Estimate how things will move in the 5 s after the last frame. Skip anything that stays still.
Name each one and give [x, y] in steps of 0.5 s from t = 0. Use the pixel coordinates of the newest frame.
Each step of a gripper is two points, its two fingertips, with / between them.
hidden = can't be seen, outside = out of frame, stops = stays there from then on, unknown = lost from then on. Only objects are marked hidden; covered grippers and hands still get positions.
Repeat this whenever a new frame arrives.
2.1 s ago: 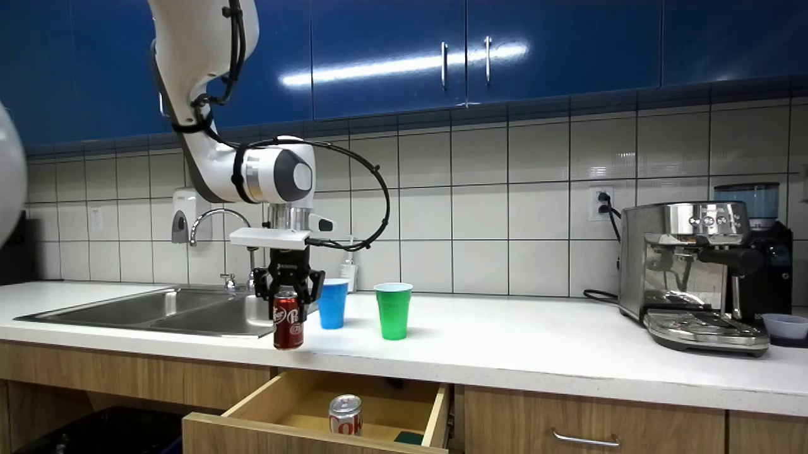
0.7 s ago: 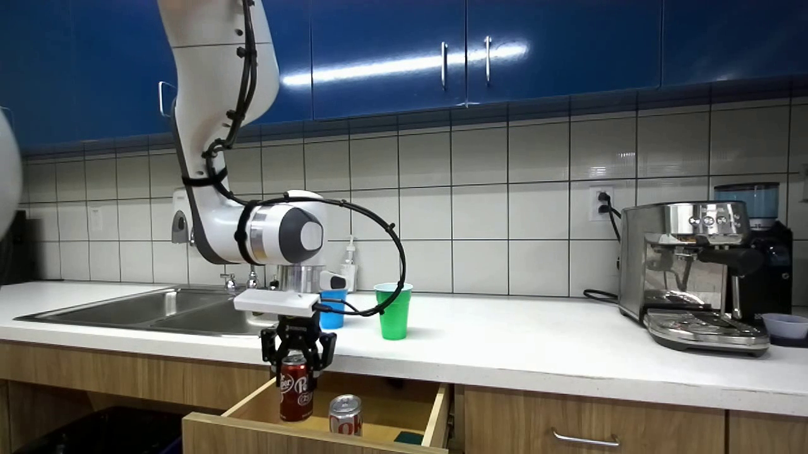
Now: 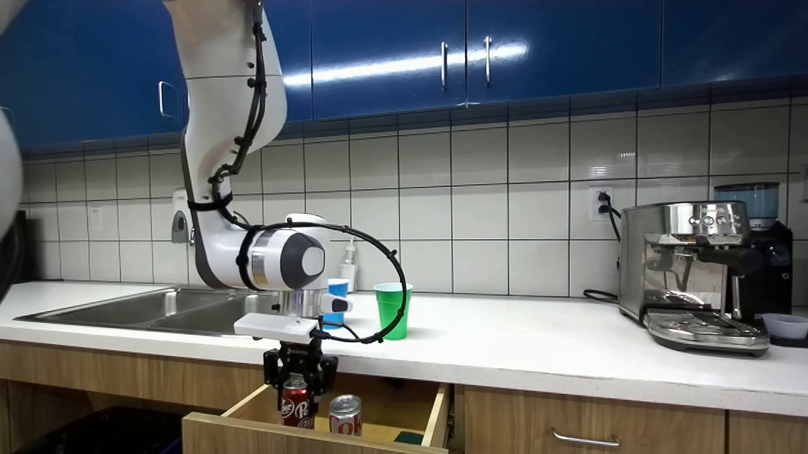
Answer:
gripper: [312, 414]/[283, 409] [309, 422]/[282, 416] [312, 423]/[286, 417] [311, 421]/[286, 414] [309, 419]/[284, 413] [312, 421]/[287, 415] [313, 427]/[287, 420] [311, 406]/[271, 399] [306, 369]/[265, 364] [306, 342]/[264, 338] [311, 343]/[266, 338]

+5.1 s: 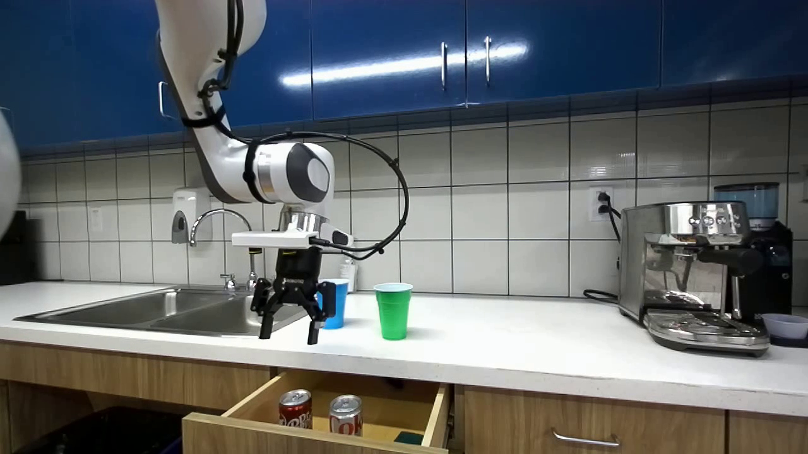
gripper: [312, 344]/[267, 340] [313, 347]/[267, 343] [310, 351]/[264, 346] [298, 369]/[249, 363] [283, 395]/[229, 388] [283, 417]/[228, 409] [288, 436]/[233, 428] outside/[225, 446] [296, 451]/[241, 444] [305, 442]/[254, 436] [324, 431]/[275, 427]

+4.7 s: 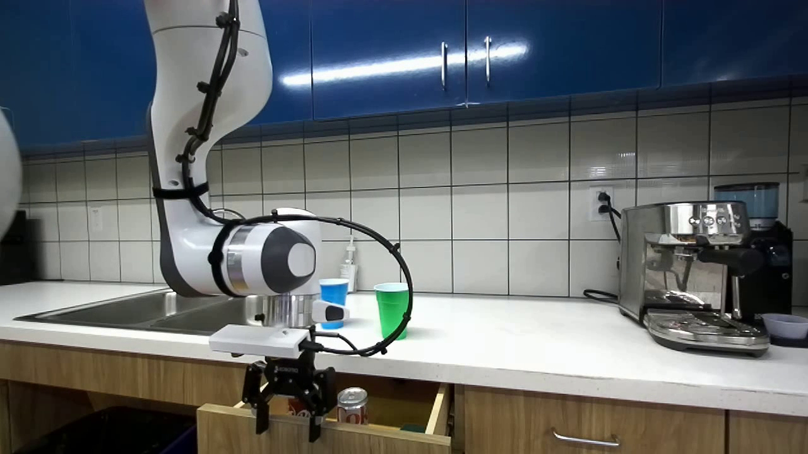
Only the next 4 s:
dark red Dr Pepper can: [303, 414] [310, 407] [317, 401] [323, 396] [326, 393] stops
wooden drawer: [336, 422] [341, 421] [344, 420] [349, 419] [353, 417] stops
silver and red soda can: [352, 417] [358, 410] [363, 404] [367, 400] stops
gripper: [313, 438]/[263, 432] [330, 426]/[282, 422] [339, 421]/[293, 417] [347, 414]/[303, 411] [354, 406]/[312, 403] [360, 401]/[320, 398] [356, 401]/[317, 394] [350, 379]/[308, 371] [334, 352]/[288, 344]

